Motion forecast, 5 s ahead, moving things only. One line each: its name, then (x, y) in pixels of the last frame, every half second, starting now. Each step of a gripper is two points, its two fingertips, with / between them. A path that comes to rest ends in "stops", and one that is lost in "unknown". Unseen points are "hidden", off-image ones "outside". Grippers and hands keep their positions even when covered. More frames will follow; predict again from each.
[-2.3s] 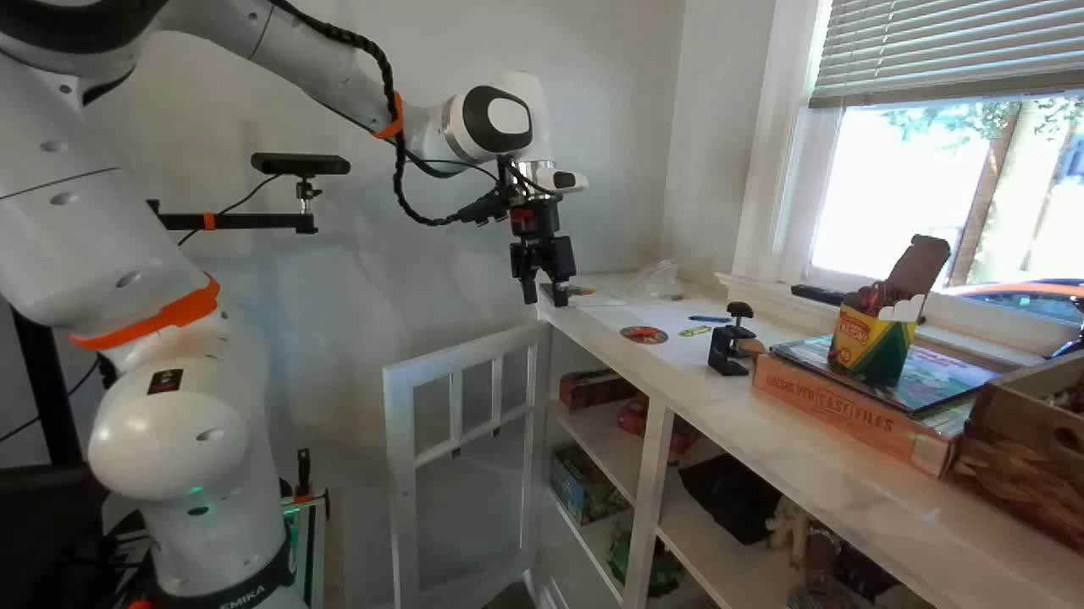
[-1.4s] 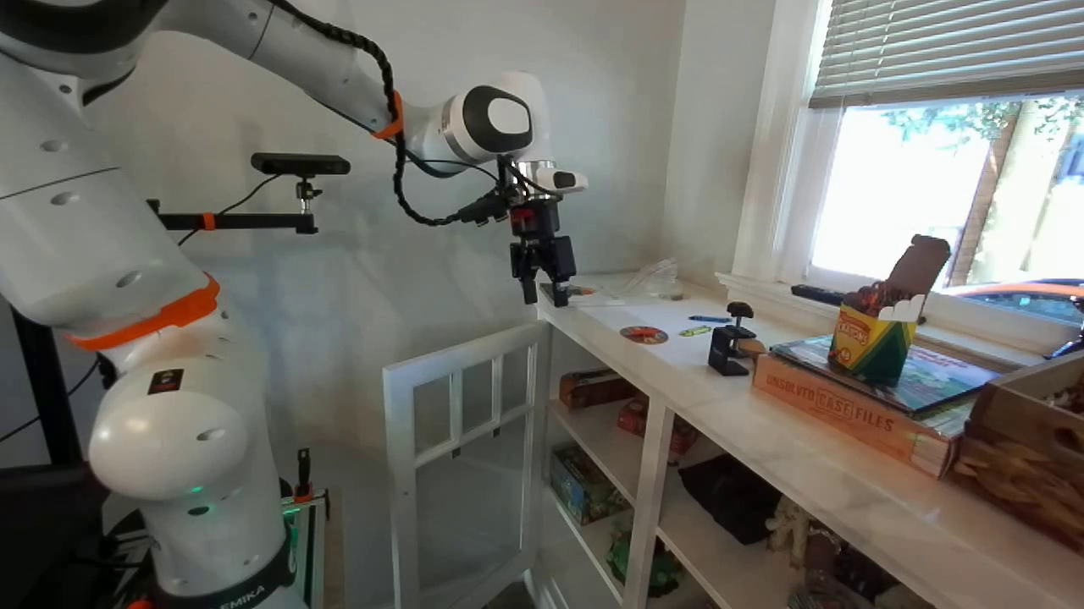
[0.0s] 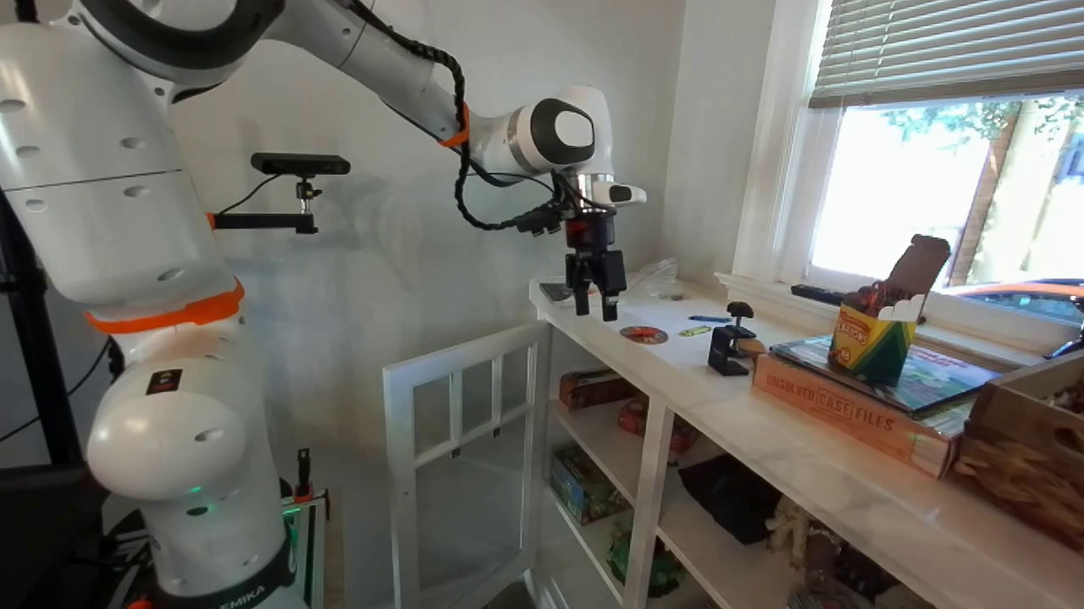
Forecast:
gripper: (612, 321)/(585, 316) (631, 328)/(605, 320) (633, 328)/(607, 319) (643, 331)/(624, 321) (651, 337)/(638, 324) (653, 323)/(638, 311) (648, 324)/(632, 312) (650, 334)/(633, 321) (651, 339)/(638, 329) stops

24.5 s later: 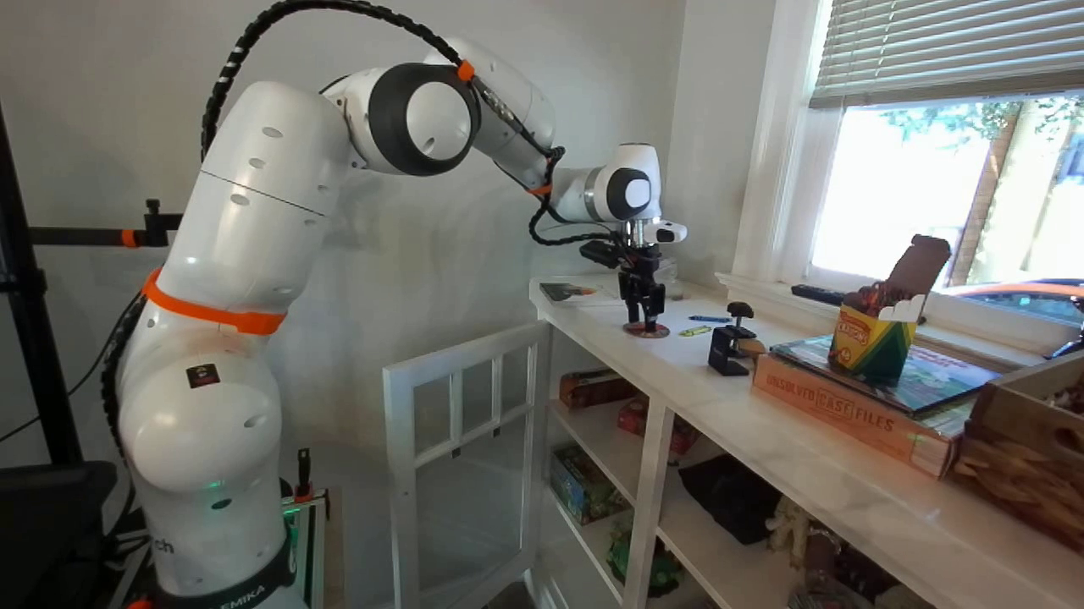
gripper: (652, 332)/(636, 323) (655, 332)/(639, 323) (657, 334)/(642, 326) (661, 335)/(646, 326) (664, 336)/(650, 326) (668, 337)/(654, 327) (671, 337)/(657, 328) stops

